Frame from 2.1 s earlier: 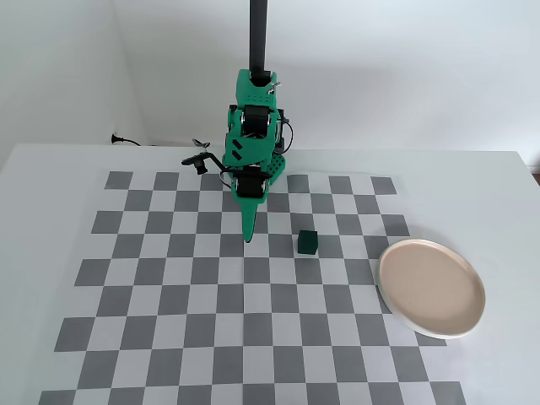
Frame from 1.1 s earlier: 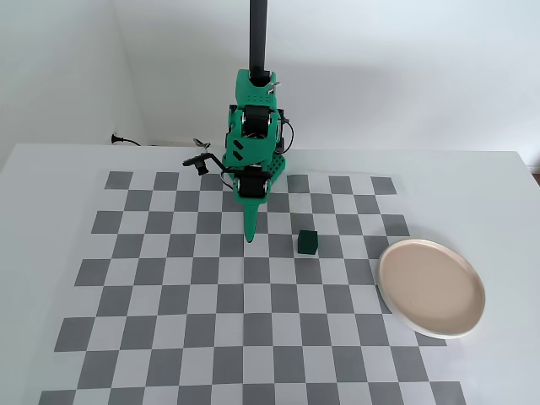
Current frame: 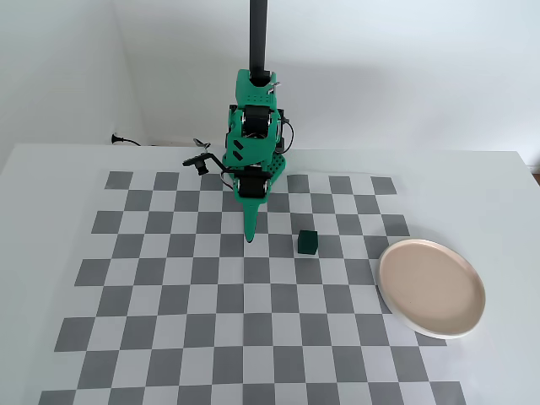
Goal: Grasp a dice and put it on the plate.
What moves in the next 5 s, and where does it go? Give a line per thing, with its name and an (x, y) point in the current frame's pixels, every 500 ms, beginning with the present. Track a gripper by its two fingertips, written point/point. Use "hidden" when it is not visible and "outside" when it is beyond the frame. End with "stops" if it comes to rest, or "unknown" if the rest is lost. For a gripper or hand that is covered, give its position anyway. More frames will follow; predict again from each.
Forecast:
gripper: (249, 243)/(249, 243) (249, 243)/(249, 243) (249, 243)/(249, 243) (257, 246)/(257, 246) (262, 243)/(262, 243) (269, 233)/(296, 225) (283, 229)/(311, 219) (289, 232)/(325, 219) (292, 238)/(331, 224) (292, 242)/(329, 229) (293, 247)/(328, 234)

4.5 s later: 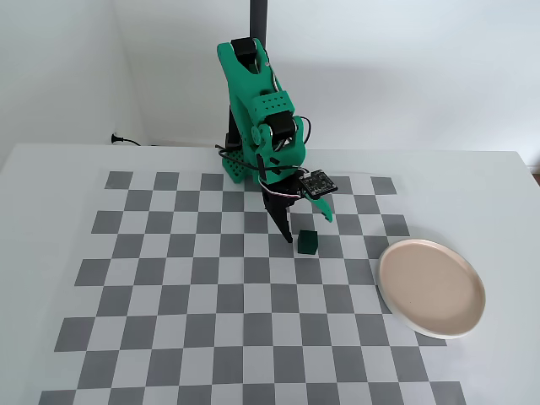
dark green cube: (308, 242) (308, 242) (308, 242) (308, 242) (308, 243) (305, 245) (317, 230) (349, 232) (389, 251) (429, 269) (428, 278)
gripper: (292, 242)/(329, 229) (293, 247)/(328, 234) (297, 258)/(332, 245) (295, 255)/(329, 241) (293, 252)/(315, 243) (294, 251)/(307, 246) (310, 238)/(323, 232) (337, 230)/(349, 223) (378, 243)/(389, 233) (414, 275)/(424, 265) (416, 280)/(435, 261)

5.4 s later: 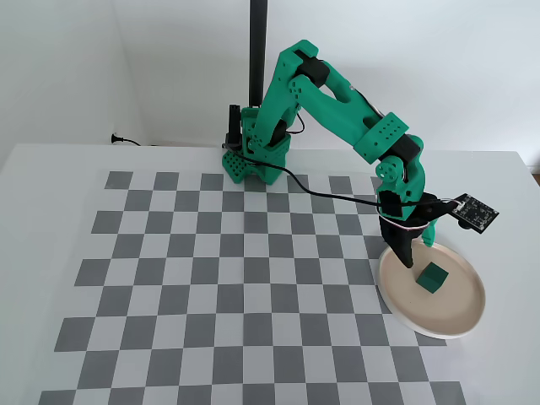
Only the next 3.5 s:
gripper: (409, 267)/(427, 249) (386, 218)/(407, 204) (300, 218)/(300, 218) (248, 240)/(248, 240) (245, 243)/(245, 243) (244, 247)/(244, 247) (248, 244)/(248, 244) (248, 244)/(248, 244)

